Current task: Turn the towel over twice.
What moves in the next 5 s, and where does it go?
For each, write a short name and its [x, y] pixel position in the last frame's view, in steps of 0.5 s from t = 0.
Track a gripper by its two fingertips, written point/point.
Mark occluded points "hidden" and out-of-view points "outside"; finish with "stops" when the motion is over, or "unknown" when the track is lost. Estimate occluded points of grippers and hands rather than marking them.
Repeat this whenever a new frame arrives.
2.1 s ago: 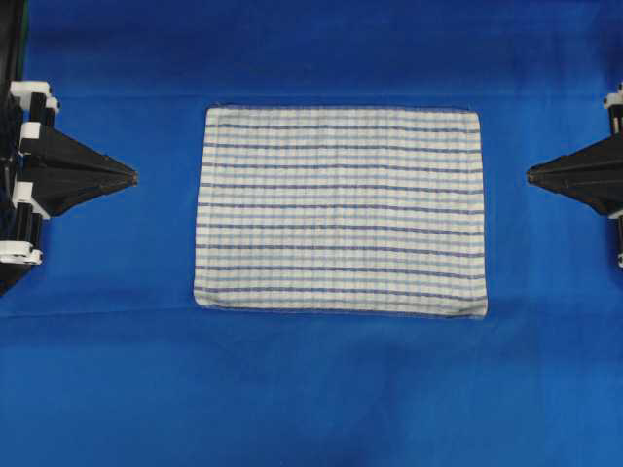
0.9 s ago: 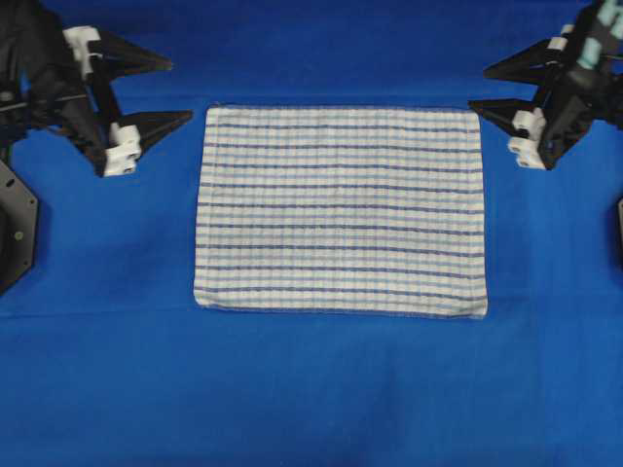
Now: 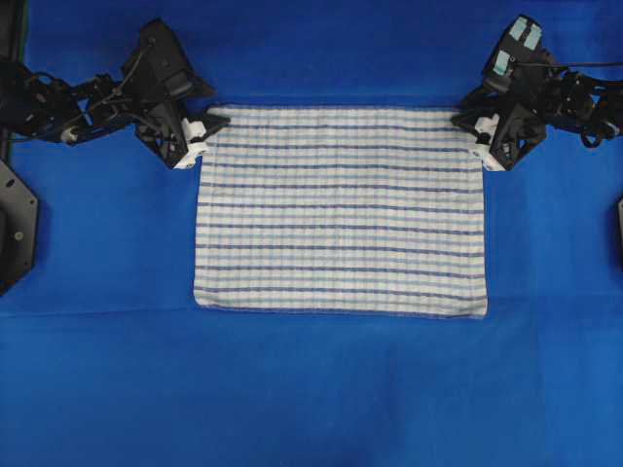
blue-striped white towel: [341, 211] [341, 209] [338, 148] [338, 44] [339, 67] [340, 89] [336, 129] [332, 173] [328, 209] stops
robot's left gripper: [214, 83]/[230, 114] [214, 105]/[216, 109] [206, 33]/[209, 38] outside outside [181, 37]/[184, 45] [192, 203]/[192, 210] [202, 283]/[201, 289] [210, 288]/[206, 306] [212, 271]/[200, 323] [213, 231]/[201, 293]
robot's right gripper: [453, 129]/[473, 95] [457, 118]/[466, 103] [469, 49]/[480, 34] outside outside [511, 59]/[519, 36] [490, 212]/[491, 191] [474, 290]/[474, 270] [457, 304]/[458, 285] [454, 322]/[456, 265] [462, 265]/[459, 197]

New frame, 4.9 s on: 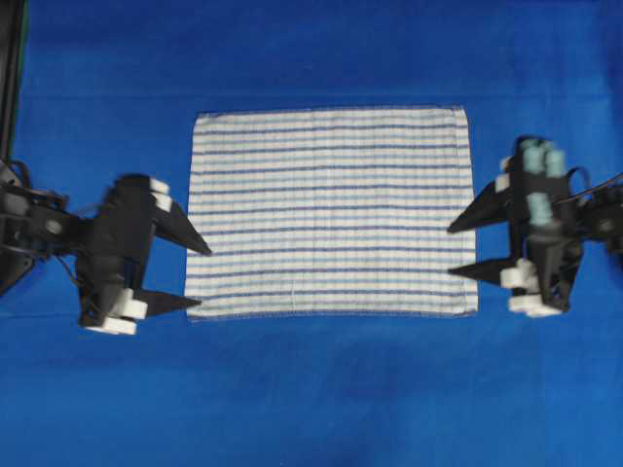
blue-striped white towel: [330, 213] [330, 213] [330, 213] [330, 213] [330, 212] [332, 201] [336, 148] [339, 55] [337, 9] [336, 17] [335, 95]
robot's left gripper: [218, 250]/[206, 309] [186, 185]/[177, 250] [213, 108]/[222, 165] [213, 77]/[231, 124] [209, 87]/[227, 127] [210, 112]/[212, 116] [213, 50]/[215, 54] outside outside outside [195, 110]/[196, 116]
robot's right gripper: [455, 283]/[453, 218] [479, 233]/[479, 161] [459, 139]/[480, 80] [446, 119]/[470, 70] [439, 133]/[461, 88] [447, 118]/[454, 103] [465, 55]/[475, 39] outside outside outside [498, 118]/[505, 95]

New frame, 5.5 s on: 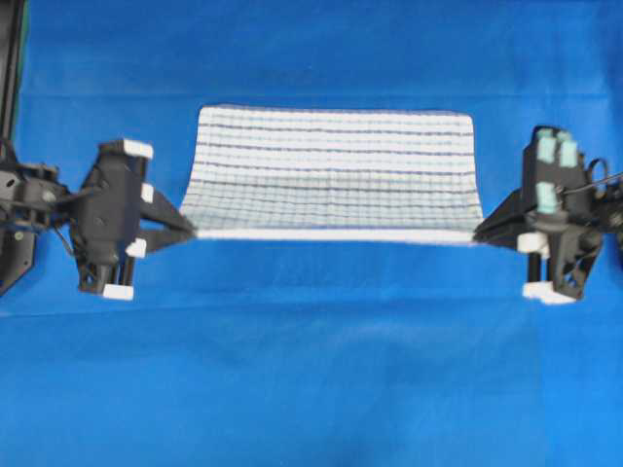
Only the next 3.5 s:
blue-striped white towel: [334, 175] [333, 199] [333, 202] [334, 211] stops
robot's left gripper: [198, 244]/[197, 249] [214, 289]/[213, 294] [213, 300]/[212, 305] [228, 271]/[212, 333] [231, 231]/[220, 293] [220, 159]/[218, 224] [160, 126]/[160, 195] [88, 128]/[90, 193]
robot's right gripper: [482, 247]/[483, 225] [468, 292]/[469, 273] [466, 299]/[467, 279] [464, 311]/[468, 253] [463, 260]/[468, 195] [488, 191]/[503, 123] [563, 151]/[581, 80] [585, 167]/[599, 105]

